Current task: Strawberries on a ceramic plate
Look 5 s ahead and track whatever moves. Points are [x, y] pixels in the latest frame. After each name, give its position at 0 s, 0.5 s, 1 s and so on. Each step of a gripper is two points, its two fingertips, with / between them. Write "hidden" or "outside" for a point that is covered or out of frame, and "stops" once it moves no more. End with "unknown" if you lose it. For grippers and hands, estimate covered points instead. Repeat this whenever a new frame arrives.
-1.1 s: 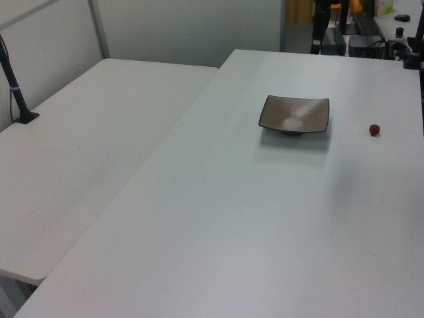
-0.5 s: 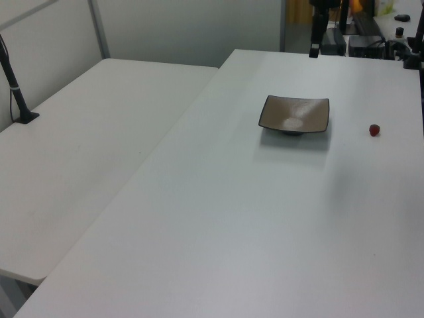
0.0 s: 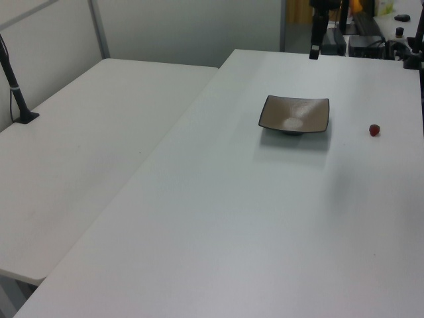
gripper: [317, 49]/[314, 59] [318, 56]/[317, 66] [330, 65]/[340, 75] [343, 84]/[359, 93] [356, 99]/[373, 108] [356, 108]/[376, 118] [360, 115]/[381, 124] [362, 123]/[383, 132] [366, 124]/[384, 132] [371, 128]/[380, 132] [371, 128]/[379, 131]

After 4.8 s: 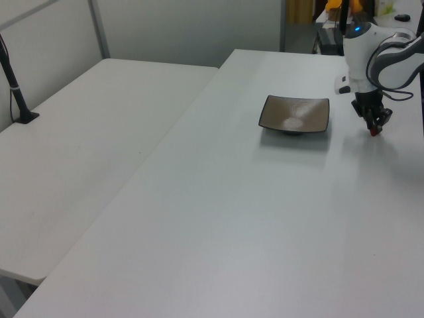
red strawberry: [374, 130] [374, 129] [374, 114] [368, 89] [360, 63] [341, 60] [308, 80] [294, 105] [292, 118] stops
gripper: [371, 128]/[379, 131] [371, 128]/[379, 131] [372, 114]/[379, 117] [366, 86]/[373, 89] [358, 61]/[365, 63] [342, 58]/[345, 61] [309, 78]/[308, 82] [294, 105]/[293, 109] [294, 115]/[292, 120] [294, 96]/[290, 110] [306, 54]/[300, 66]

